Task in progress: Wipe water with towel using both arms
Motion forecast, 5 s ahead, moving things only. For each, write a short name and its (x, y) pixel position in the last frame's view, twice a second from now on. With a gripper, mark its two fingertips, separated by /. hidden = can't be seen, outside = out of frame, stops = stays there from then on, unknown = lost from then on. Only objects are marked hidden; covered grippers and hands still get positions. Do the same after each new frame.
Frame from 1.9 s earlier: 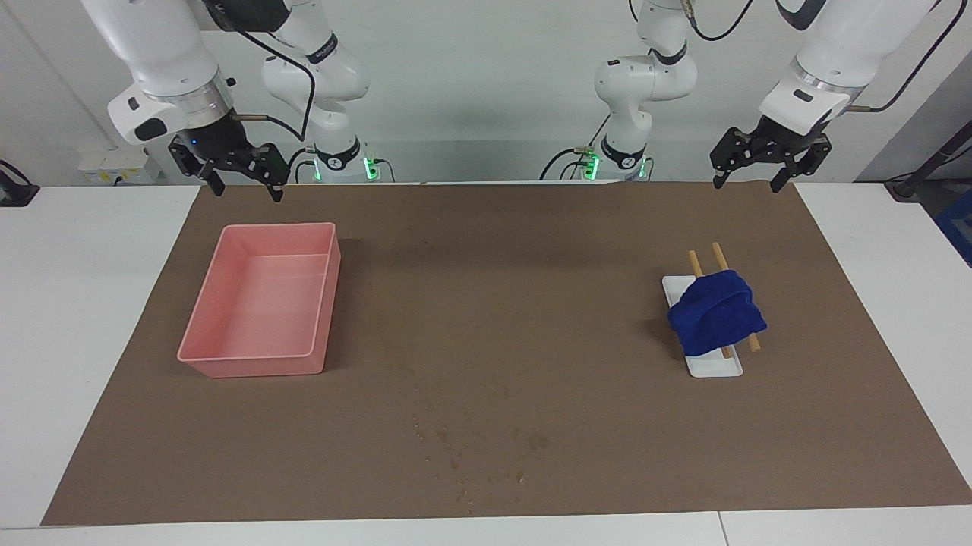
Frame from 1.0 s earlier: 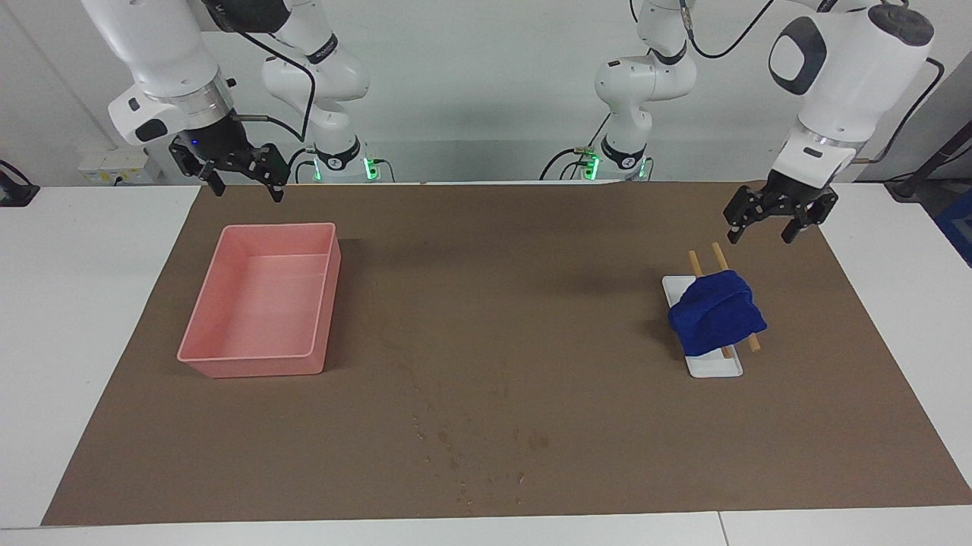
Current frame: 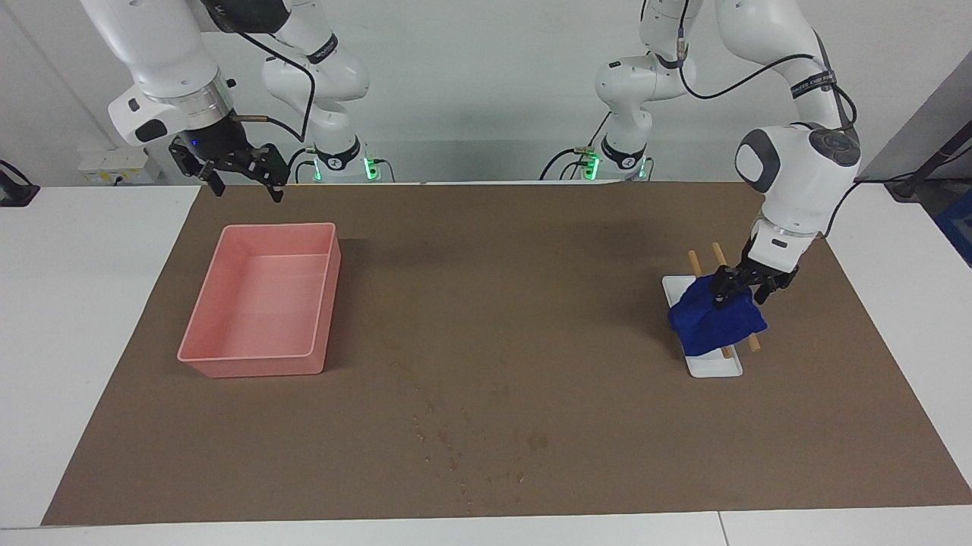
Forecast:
blue towel: (717, 312) (717, 312) (717, 312) (717, 311) (717, 311) (717, 311) (717, 310) (717, 298) (685, 273) (610, 251) (548, 224)
robot's left gripper: (721, 309)/(760, 303) (737, 313)/(750, 310) (742, 308)/(752, 307) (755, 300)/(755, 300) (743, 310)/(762, 307) (733, 311)/(762, 306) (746, 310)/(749, 309) (751, 294)/(754, 294) (712, 264)/(713, 263) (638, 236)/(638, 234) (570, 210)/(569, 208)
robot's right gripper: (223, 191)/(277, 198) (223, 192)/(277, 198) (223, 191)/(277, 197) (223, 191)/(277, 197) (223, 191)/(277, 197) (223, 191)/(277, 197) (223, 191)/(277, 198) (223, 191)/(277, 198) (224, 191)/(277, 197) (238, 194)/(291, 198) (293, 193)/(338, 201)

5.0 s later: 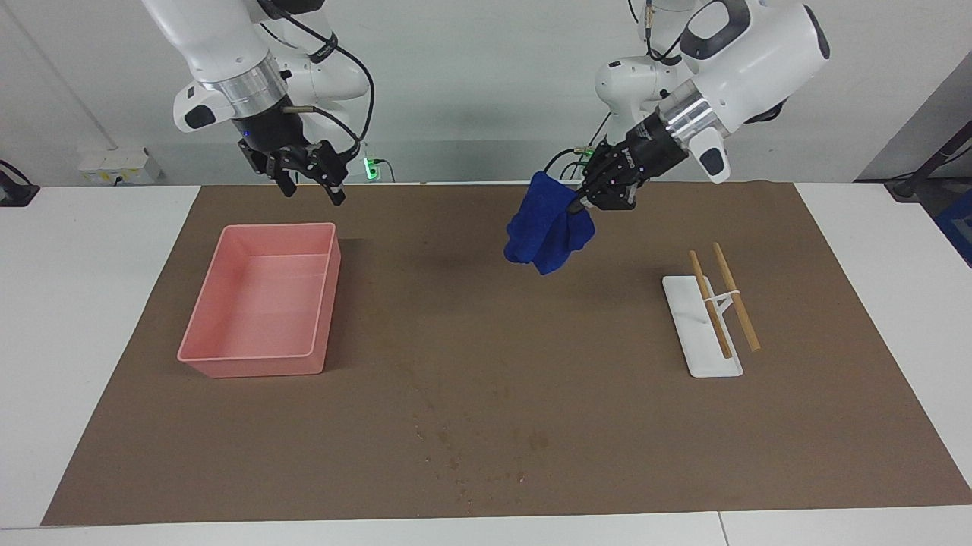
blue towel: (548, 224) (505, 223) (480, 221) (471, 221) (466, 219) (456, 226) (433, 263) (418, 334) (411, 371) (397, 349) (386, 316)
robot's left gripper: (570, 210)/(569, 208) (508, 203)/(507, 201) (497, 202)/(496, 199) (481, 196)/(480, 194) (475, 178)/(475, 176) (478, 179)/(475, 169) (558, 215)/(540, 184) (642, 237)/(652, 216) (682, 207)/(733, 202) (721, 190)/(773, 187) (724, 191)/(777, 189)
robot's right gripper: (293, 193)/(338, 201) (361, 184)/(385, 204) (428, 177)/(435, 209) (460, 188)/(459, 223) (467, 209)/(466, 225) (457, 221)/(458, 227) (428, 255)/(431, 259) (419, 338)/(423, 341) (401, 375)/(406, 378) (390, 344)/(395, 347) (375, 310)/(381, 314)

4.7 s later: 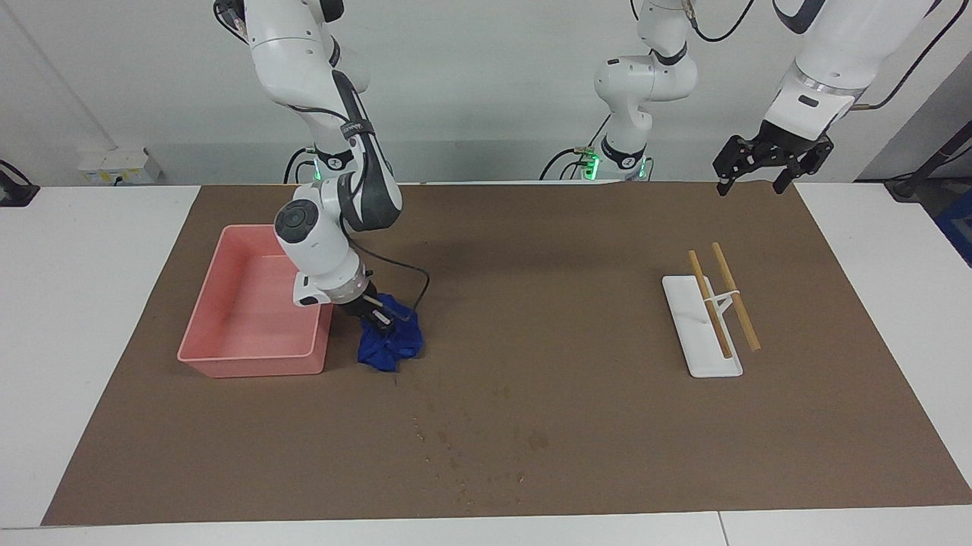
blue towel: (389, 334) (384, 303) (384, 285) (385, 272) (386, 264) (377, 256) (338, 247) (283, 244) (277, 260) (287, 267) (291, 271)
robot's right gripper: (380, 328)/(385, 332) (374, 297)/(381, 301) (374, 278)/(380, 283) (377, 267)/(383, 271) (376, 259)/(383, 262) (371, 244)/(378, 248) (339, 240)/(347, 244) (272, 236)/(280, 239) (265, 255)/(273, 257) (271, 257)/(284, 261) (242, 243)/(284, 254)

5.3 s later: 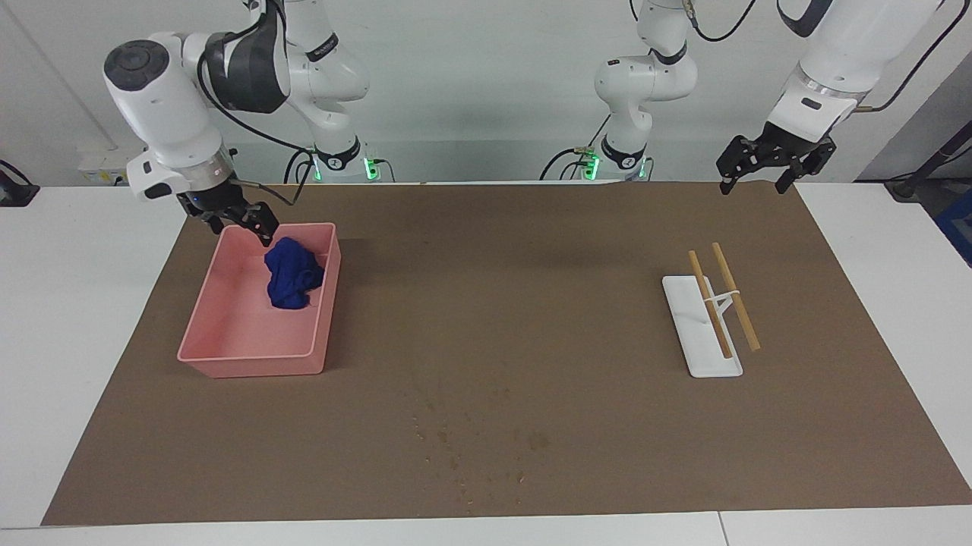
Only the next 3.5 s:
robot's right gripper: (220, 229)/(266, 241) (196, 193)/(248, 204) (202, 187)/(255, 194) stops

